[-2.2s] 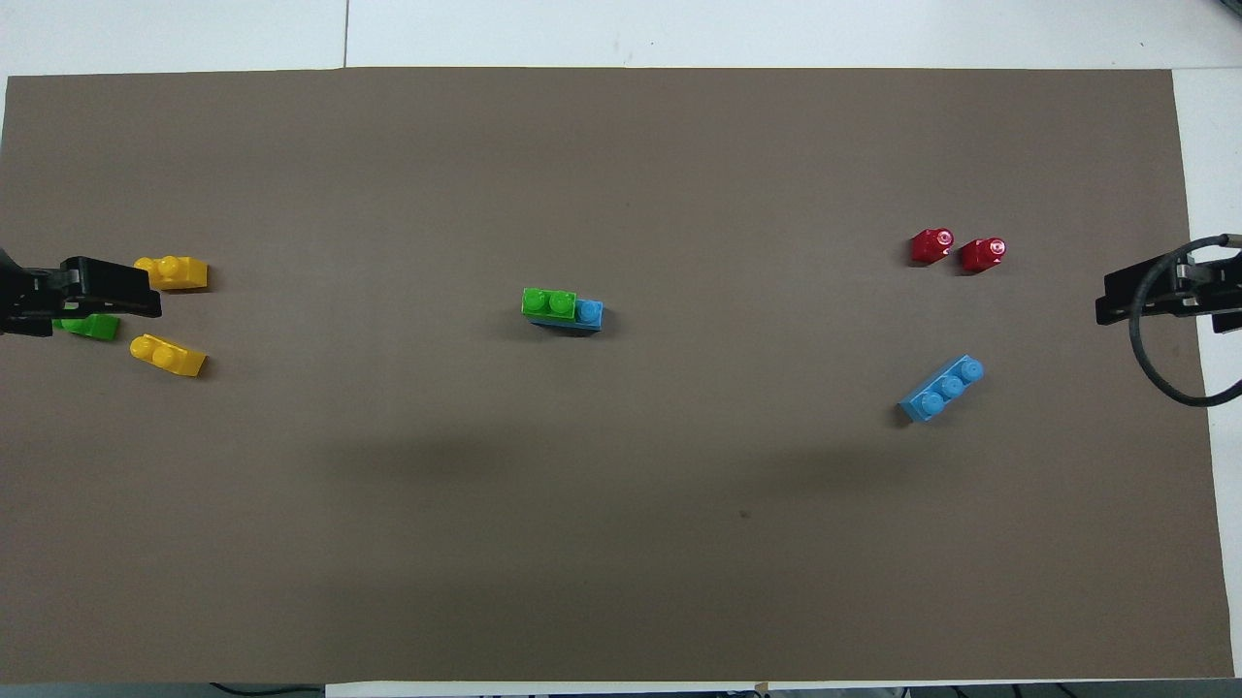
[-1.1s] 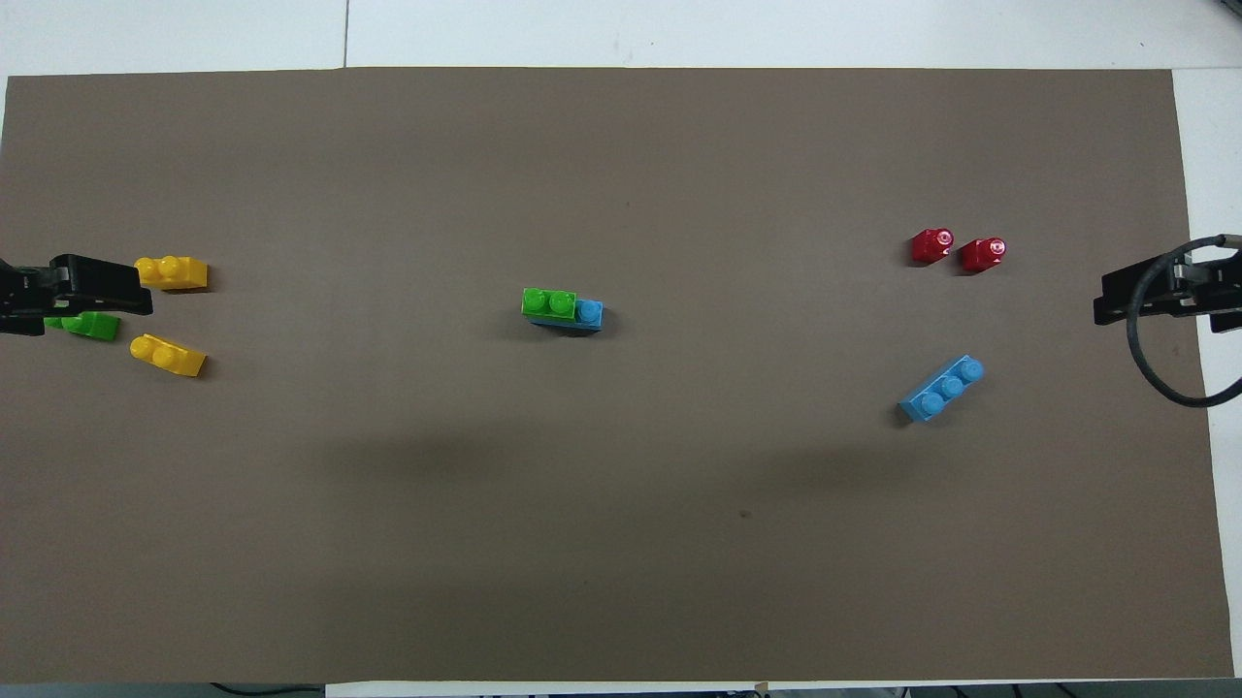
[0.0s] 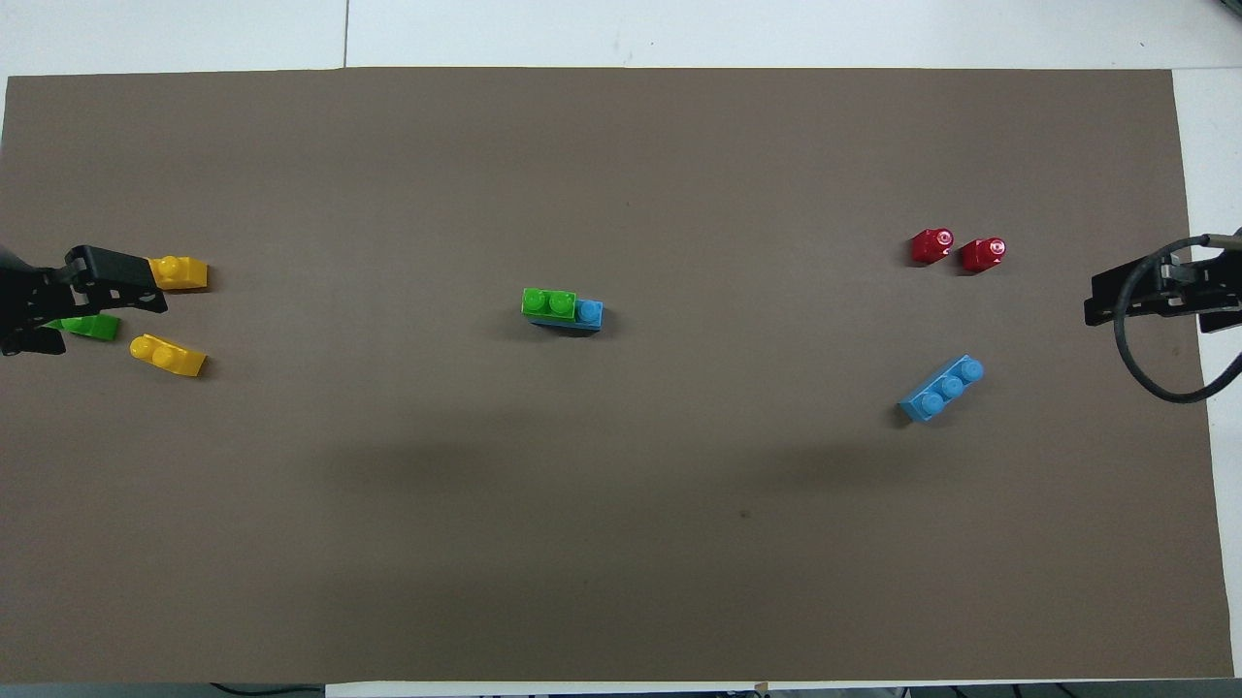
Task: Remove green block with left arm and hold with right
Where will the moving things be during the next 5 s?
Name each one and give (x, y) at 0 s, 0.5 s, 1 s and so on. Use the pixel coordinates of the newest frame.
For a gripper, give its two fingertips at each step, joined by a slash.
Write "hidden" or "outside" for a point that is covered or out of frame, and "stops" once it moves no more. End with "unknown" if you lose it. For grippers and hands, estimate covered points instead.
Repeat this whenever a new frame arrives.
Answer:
robot's left gripper: (152, 299)/(55, 339) (190, 294)/(103, 352) (233, 281)/(175, 362) (288, 284)/(257, 376) (356, 302)/(344, 394) (416, 305)/(417, 390) (436, 299)/(442, 381) (462, 290)/(474, 370) (499, 284)/(516, 358) (524, 284)/(538, 356) (525, 274)/(539, 346)
robot's right gripper: (1202, 319)/(1094, 313) (1109, 327)/(1006, 309) (961, 358)/(881, 299) (892, 366)/(827, 301) (830, 320)/(784, 246) (737, 324)/(711, 244) (688, 318)/(678, 243) (670, 324)/(666, 253) (652, 339)/(651, 271) (640, 353)/(641, 284) (614, 367)/(616, 298)

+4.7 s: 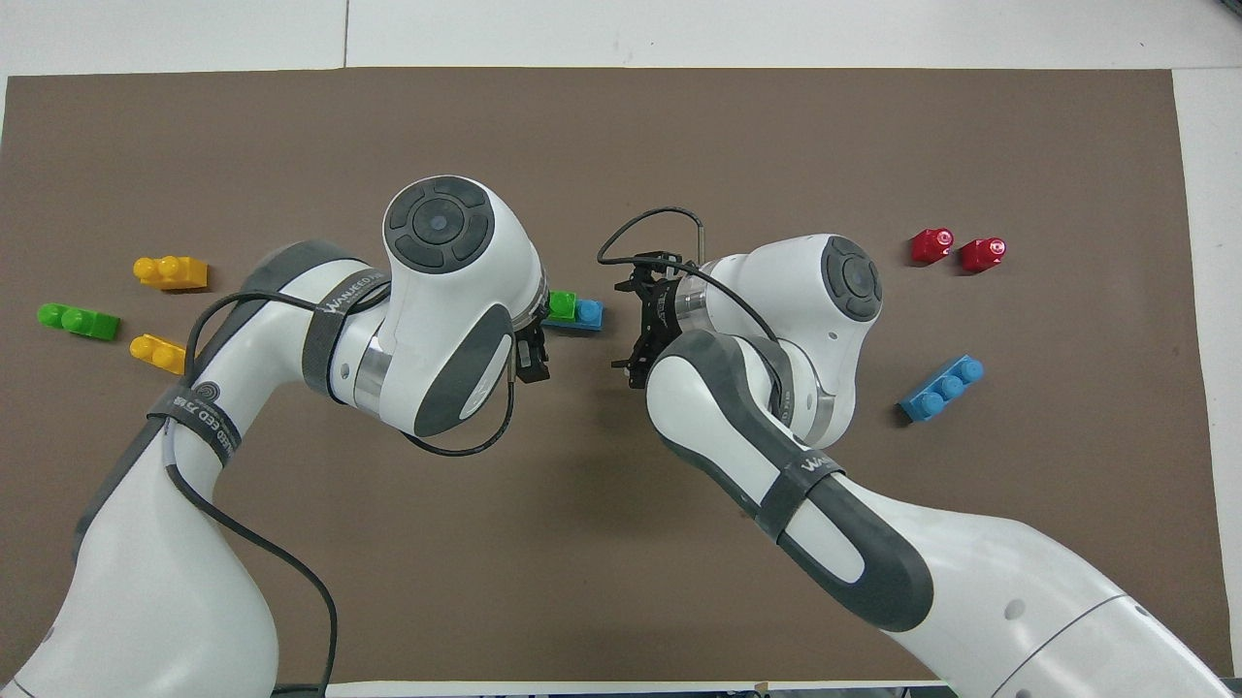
robot's left gripper: (523, 281)/(537, 353) (525, 270)/(540, 343) (526, 269)/(541, 340) (526, 270)/(541, 341) (526, 265)/(541, 336) (527, 267)/(542, 337) (527, 268)/(542, 337) (531, 269)/(546, 337) (537, 281)/(548, 331) (538, 291)/(543, 319) (526, 285)/(531, 312)
robot's right gripper: (619, 360)/(621, 290) (611, 366)/(615, 298) (592, 367)/(597, 300) (588, 361)/(594, 295) (584, 350)/(590, 291) (587, 332)/(591, 295) (586, 323)/(589, 298) stops

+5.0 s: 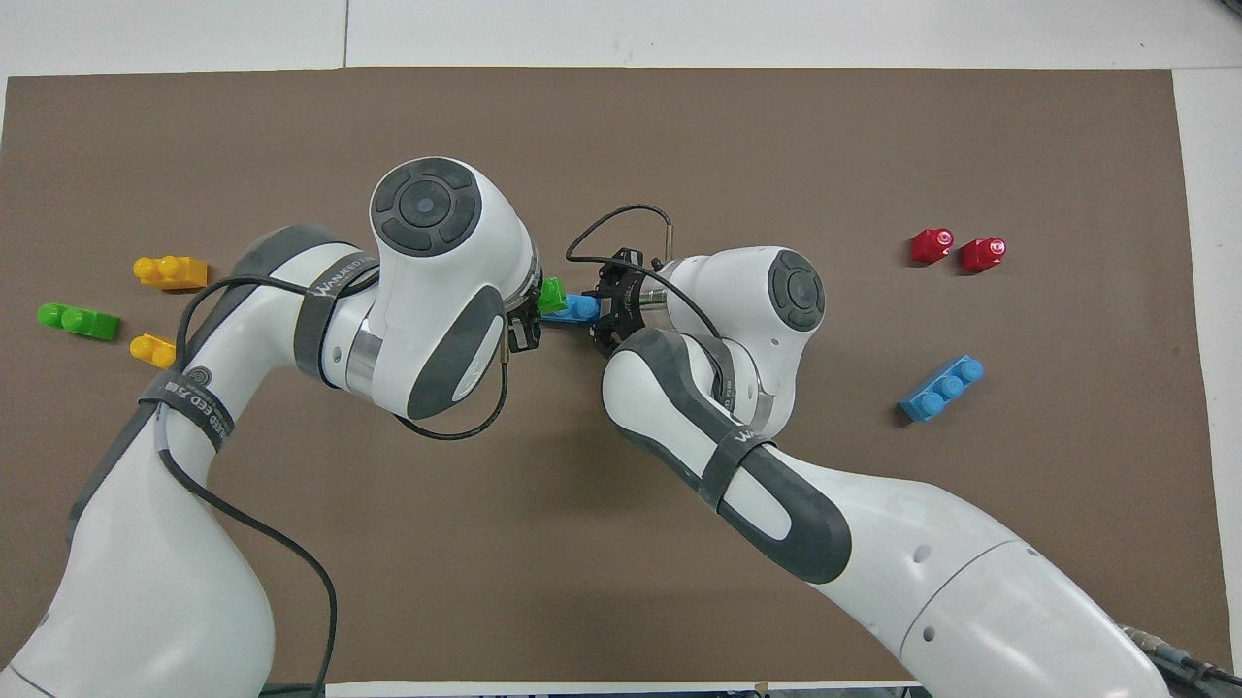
green block: (538, 295) (458, 302) (319, 303) (218, 313) (211, 324) (227, 321) (243, 315) (256, 311) (261, 306) stops
long blue block: (565, 310) (596, 294) (702, 293) (836, 306) (885, 327) stops
robot's left gripper: (524, 284)/(530, 311) (472, 290)/(475, 320) (296, 283)/(289, 317) (213, 292)/(195, 321) (214, 302)/(196, 328) (231, 294)/(215, 318) (253, 298)/(236, 319) (256, 293)/(241, 315) (259, 286)/(246, 308) (258, 283)/(244, 304) (261, 273)/(240, 306)
robot's right gripper: (586, 321)/(588, 296) (608, 306)/(610, 281) (723, 301)/(718, 274) (870, 310)/(862, 284) (911, 334)/(902, 311) (905, 337)/(895, 314) (904, 337)/(894, 311) (913, 344)/(892, 291) (928, 333)/(904, 268) (1011, 310)/(977, 237) (1045, 298)/(971, 254)

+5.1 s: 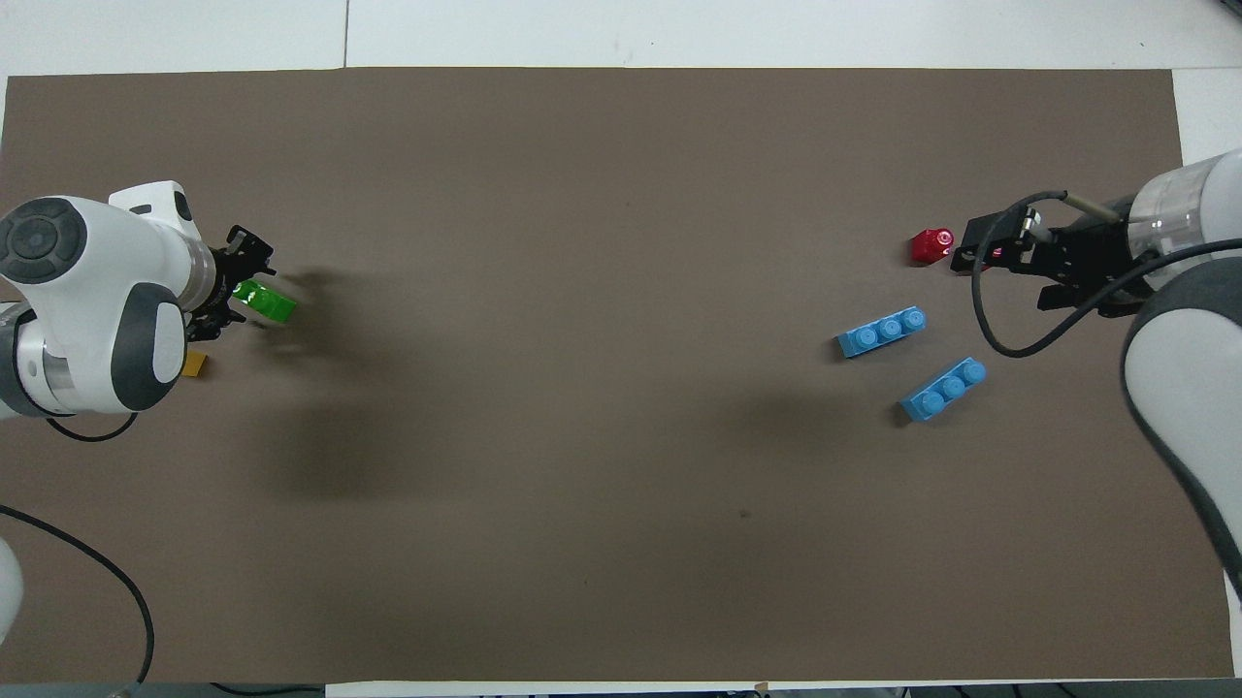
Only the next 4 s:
robot's left gripper: (262, 269)/(236, 310) (253, 249)/(214, 307) (210, 220)/(152, 275) (183, 215)/(102, 258) (120, 274)/(11, 304) (107, 346)/outside (128, 352)/(18, 378) (138, 326)/(32, 351) (139, 318)/(32, 342)
robot's right gripper: (1040, 296)/(959, 261) (1099, 248)/(997, 251) (1123, 244)/(1014, 261) (1167, 245)/(1058, 254) (1173, 251)/(1066, 258) (1158, 256)/(1054, 262) stops

